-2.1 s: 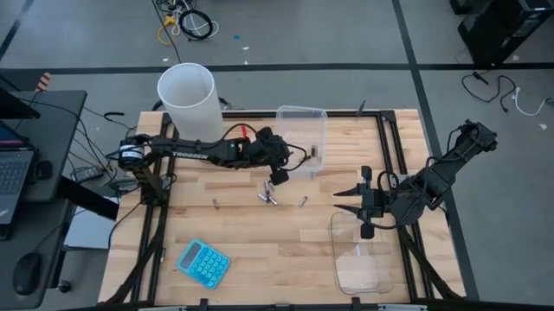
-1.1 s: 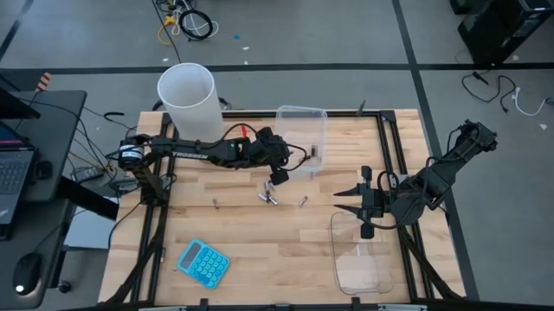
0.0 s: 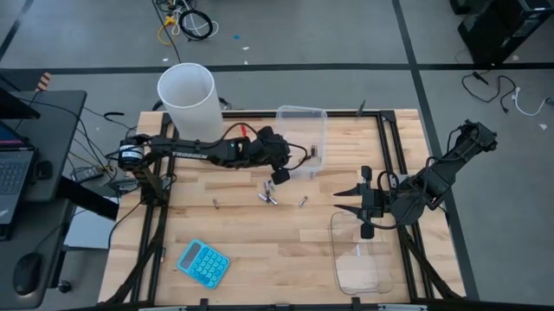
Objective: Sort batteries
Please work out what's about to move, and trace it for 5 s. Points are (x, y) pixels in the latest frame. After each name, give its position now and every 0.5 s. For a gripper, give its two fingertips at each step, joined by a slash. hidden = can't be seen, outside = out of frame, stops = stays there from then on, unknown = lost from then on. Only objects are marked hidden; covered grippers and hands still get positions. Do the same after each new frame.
robot's left gripper: (289, 150)/(291, 156) (292, 159)/(293, 166) (255, 194)/(257, 201) (226, 199)/(229, 205) (207, 231)/(209, 238) (197, 245)/(199, 247) (181, 243)/(181, 244) (171, 242)/(171, 242) (169, 248)/(169, 248) (172, 250)/(172, 250) (165, 255)/(165, 255)

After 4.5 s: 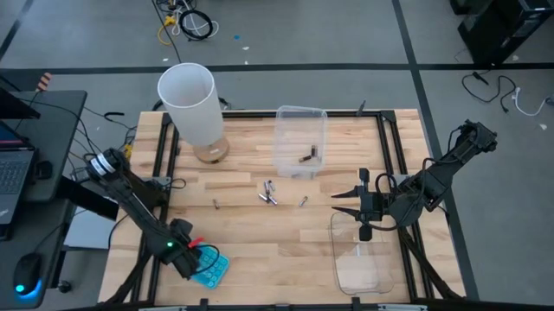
robot's left gripper: (172, 250)/(172, 250) (165, 255)/(165, 255) (161, 255)/(161, 255) (166, 254)/(166, 254) (174, 259)/(174, 259) (174, 251)/(175, 252) (176, 248)/(182, 251) stops
robot's right gripper: (332, 207)/(332, 198) (332, 207)/(332, 198) (330, 203)/(331, 194) (330, 201)/(330, 193) (329, 200)/(329, 191) stops

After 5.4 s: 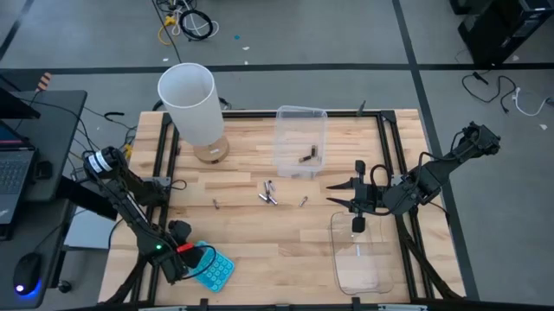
black and copper battery: hidden hidden hidden hidden (217, 221) (237, 193) (265, 166) (290, 143) (291, 143) hidden hidden
robot's left gripper: (179, 248)/(184, 251) (181, 249)/(183, 250) (183, 248)/(185, 249) (190, 236)/(192, 237) (218, 218)/(219, 220) (235, 188)/(236, 190) (267, 161)/(268, 163) (291, 136)/(292, 138) (293, 143)/(293, 145) (293, 149)/(293, 151) (293, 151)/(294, 154)
robot's right gripper: (327, 198)/(327, 189) (327, 198)/(327, 189) (327, 198)/(327, 189) (327, 198)/(327, 189) (327, 198)/(327, 189) (328, 198)/(329, 190) (336, 200)/(336, 192) (341, 207)/(341, 199) stops

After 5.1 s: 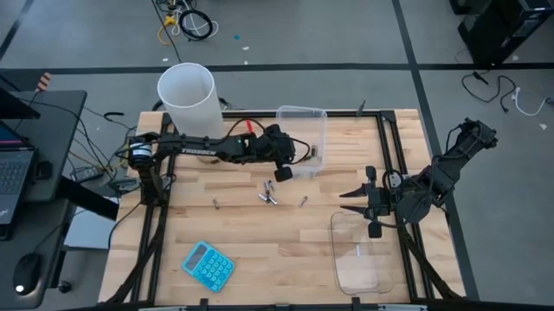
robot's left gripper: (293, 151)/(294, 154) (293, 151)/(294, 154) (293, 151)/(294, 154) (293, 151)/(294, 154) (293, 151)/(294, 154) (293, 151)/(294, 154) (292, 151)/(293, 155) (294, 148)/(296, 154) (289, 155)/(290, 162) (253, 188)/(254, 195) (209, 184)/(212, 190)

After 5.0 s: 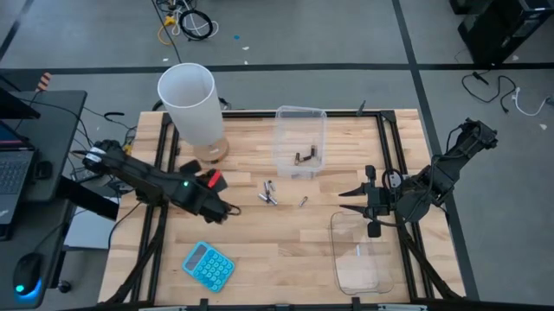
robot's left gripper: (209, 184)/(212, 190) (186, 180)/(186, 180) (188, 178)/(188, 178) (185, 169)/(185, 169) (180, 163)/(180, 163) (182, 158)/(182, 158) (180, 150)/(180, 150) (178, 149)/(178, 149) (179, 151)/(179, 151) (179, 151)/(179, 151) (184, 154)/(184, 154)

